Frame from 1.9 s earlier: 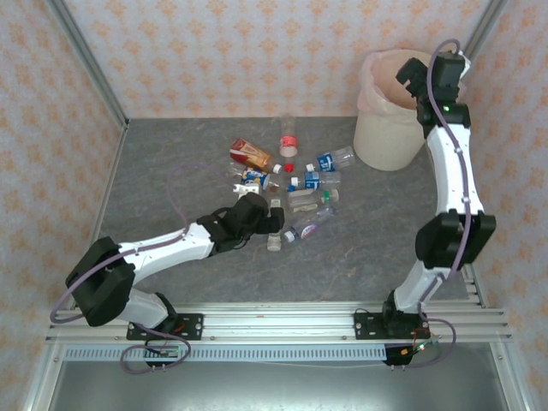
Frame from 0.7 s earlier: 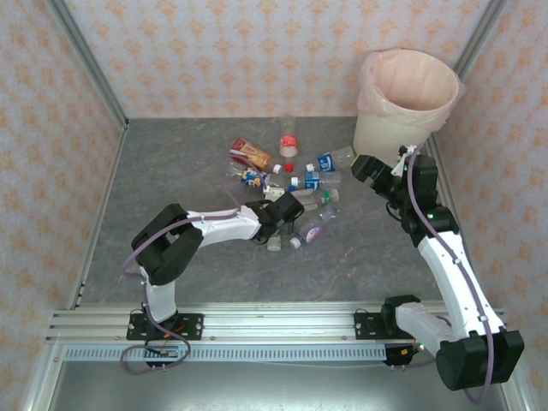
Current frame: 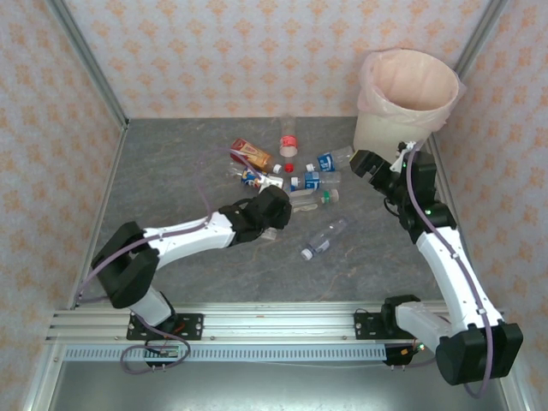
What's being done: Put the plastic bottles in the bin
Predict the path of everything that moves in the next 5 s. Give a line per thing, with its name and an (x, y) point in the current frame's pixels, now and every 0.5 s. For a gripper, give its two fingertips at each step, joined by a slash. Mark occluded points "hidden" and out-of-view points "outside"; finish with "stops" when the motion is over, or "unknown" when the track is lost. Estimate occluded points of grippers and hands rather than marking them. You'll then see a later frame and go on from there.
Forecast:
small clear bottle with white cap: (275, 215) (293, 199) (301, 191) (303, 184) (315, 172) (363, 117) (405, 75) hidden hidden hidden (397, 103)
robot's left gripper: (268, 204)/(284, 207) (288, 189)/(303, 198) (299, 180)/(312, 192) (302, 175)/(315, 188) (296, 157)/(322, 178) (273, 171)/(303, 179) (259, 174)/(290, 178) (242, 185)/(273, 185) (236, 184)/(267, 182) (235, 186)/(265, 182) (240, 178)/(268, 168)
robot's right gripper: (357, 157)/(380, 171) (323, 161)/(341, 173) (312, 162)/(328, 170) (309, 167)/(320, 174) (323, 155)/(334, 160) (361, 104)/(380, 109) (408, 59)/(426, 68) (415, 43)/(430, 53) (406, 59)/(430, 78) (412, 73)/(438, 94) (374, 106)/(399, 122)

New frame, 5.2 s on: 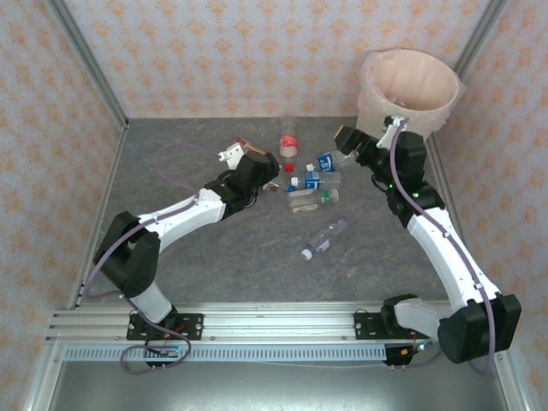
Pepsi bottle with blue cap: (259, 179) (259, 179) (259, 180) (258, 184) (257, 183) (255, 172) (270, 172) (288, 176) (297, 177) (304, 177) (324, 169)
robot's left gripper: (242, 176)/(268, 161) (226, 179)/(241, 154) (229, 186)/(240, 164) (230, 189)/(238, 172) (233, 182)/(241, 168) (227, 162)/(239, 150) (268, 146)/(281, 140) (290, 150)/(303, 148) (292, 151)/(305, 149) (287, 150)/(308, 146) (261, 142)/(286, 136)
robot's right gripper: (343, 130)/(367, 140) (346, 146)/(372, 156) (353, 152)/(381, 163) (355, 153)/(383, 164) (356, 154)/(384, 165) (350, 157)/(377, 167) (322, 162)/(344, 168) (298, 176)/(318, 179) (281, 183)/(301, 185) (287, 181)/(300, 182) (306, 179)/(321, 180)

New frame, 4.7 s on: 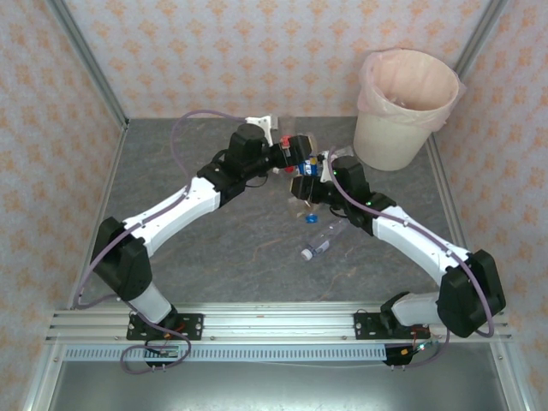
Pepsi bottle with blue cap: (308, 176) (334, 164) (392, 95) (429, 48) hidden (390, 95) stops
robot's left gripper: (282, 147)/(308, 142) (249, 148)/(274, 143) (221, 178)/(247, 170) (214, 184)/(241, 175) (210, 188)/(237, 178) (212, 192)/(239, 181) (215, 197)/(242, 186) (216, 199)/(243, 188) (215, 198)/(243, 187) (220, 200)/(247, 190) (225, 200)/(252, 191)
robot's right gripper: (293, 183)/(307, 183) (320, 171)/(336, 172) (376, 97)/(393, 102) (417, 46)/(433, 55) (414, 47)/(434, 56) (408, 55)/(437, 68) (398, 68)/(429, 84) (363, 147)/(389, 166) (333, 212)/(354, 231) (326, 222)/(341, 241) (326, 228)/(339, 243)

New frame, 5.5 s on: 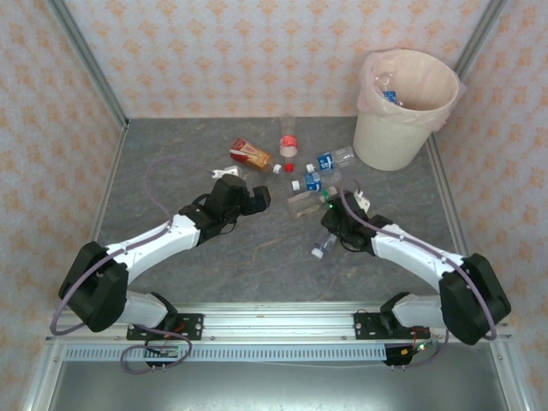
clear bottle with purple label: (332, 233) (365, 154) (417, 79) hidden hidden hidden hidden hidden (424, 98) stops
clear bottle with green neck band: (311, 201) (311, 201) (311, 201) (311, 201) (311, 201) (311, 201) (311, 201) (312, 202) (313, 202) (319, 186) (321, 174)
robot's left gripper: (236, 198)/(264, 193) (244, 195)/(272, 190) (247, 196)/(275, 193) (248, 195)/(276, 192) (249, 195)/(276, 192) (248, 197)/(276, 195) (259, 198)/(287, 202) (279, 195)/(304, 207) (291, 201)/(308, 216) (297, 196)/(309, 206) (303, 185)/(316, 194)
robot's right gripper: (330, 218)/(341, 225) (361, 139)/(376, 143) (422, 68)/(437, 76) (436, 50)/(451, 58) (429, 67)/(442, 72) (440, 68)/(461, 75) (431, 82)/(464, 97) (408, 117)/(437, 134) (395, 139)/(417, 160) (360, 177)/(375, 199) (341, 162)/(349, 183)

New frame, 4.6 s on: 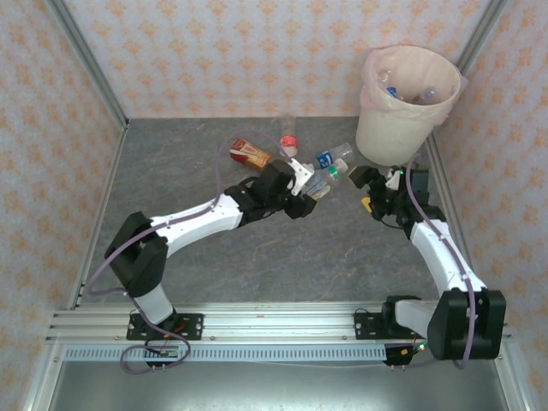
clear bottle with green neck band: (320, 182) (321, 172) (325, 185) (326, 186) (354, 143) (406, 63) hidden hidden (411, 103) (415, 103) (420, 102)
robot's left gripper: (300, 191)/(313, 201) (303, 184)/(317, 193) (306, 196)/(319, 204) (308, 197)/(320, 206) (291, 191)/(314, 204) (275, 193)/(299, 203) (252, 184)/(280, 188) (237, 185)/(267, 184) (228, 188)/(258, 184) (224, 193)/(254, 187) (224, 195)/(253, 189)
robot's right gripper: (351, 176)/(363, 199) (341, 161)/(349, 182) (344, 152)/(351, 168) (336, 167)/(343, 180) (362, 116)/(369, 122) (427, 46)/(430, 56) (417, 31)/(435, 55) (398, 44)/(425, 63) (352, 110)/(377, 128) (332, 168)/(347, 193) (324, 183)/(334, 206)

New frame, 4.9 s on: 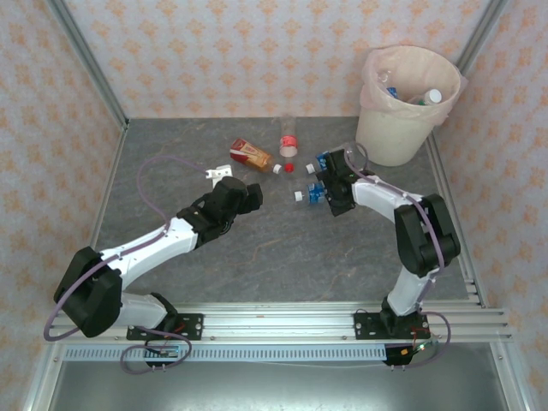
clear bottle with green neck band: (420, 102) (420, 102) (420, 102) hidden hidden hidden (432, 98) stops
water bottle with blue label: (320, 192) (329, 201) (364, 149) hidden hidden (406, 92) hidden (407, 91) stops
robot's left gripper: (224, 195)/(253, 189) (223, 196)/(253, 190) (223, 195)/(253, 189) (223, 196)/(253, 189) (222, 196)/(252, 189) (222, 197)/(252, 190) (224, 191)/(253, 181) (233, 180)/(259, 167) (242, 167)/(264, 149) (230, 161)/(247, 141) (236, 160)/(249, 147)
robot's right gripper: (324, 181)/(335, 205) (330, 191)/(337, 206) (364, 133)/(378, 145) (418, 54)/(433, 69) (425, 45)/(448, 68) (410, 44)/(438, 65) (360, 94)/(388, 104) (340, 144)/(363, 156) (349, 149)/(373, 162) (351, 153)/(376, 165) (351, 154)/(377, 166)

